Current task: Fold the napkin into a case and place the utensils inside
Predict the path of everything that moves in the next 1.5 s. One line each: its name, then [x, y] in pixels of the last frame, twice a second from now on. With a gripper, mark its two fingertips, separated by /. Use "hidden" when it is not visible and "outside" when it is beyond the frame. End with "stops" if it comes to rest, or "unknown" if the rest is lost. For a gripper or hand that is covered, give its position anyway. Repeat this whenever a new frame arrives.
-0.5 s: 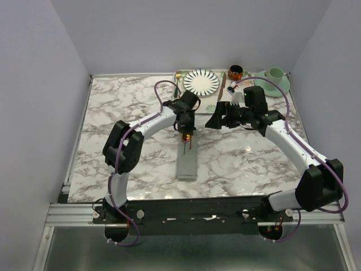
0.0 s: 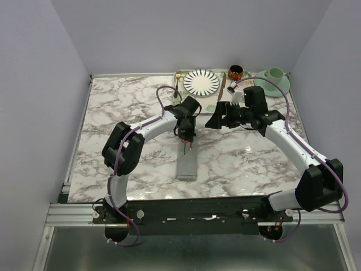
robot's left gripper: [193, 141]/[193, 141] [192, 145]/[192, 145] [192, 146]/[193, 146] [189, 134]/[196, 134]
robot's right gripper: [206, 125]/[219, 124] [206, 125]/[219, 124] [206, 125]/[219, 124] [208, 119]/[220, 116]

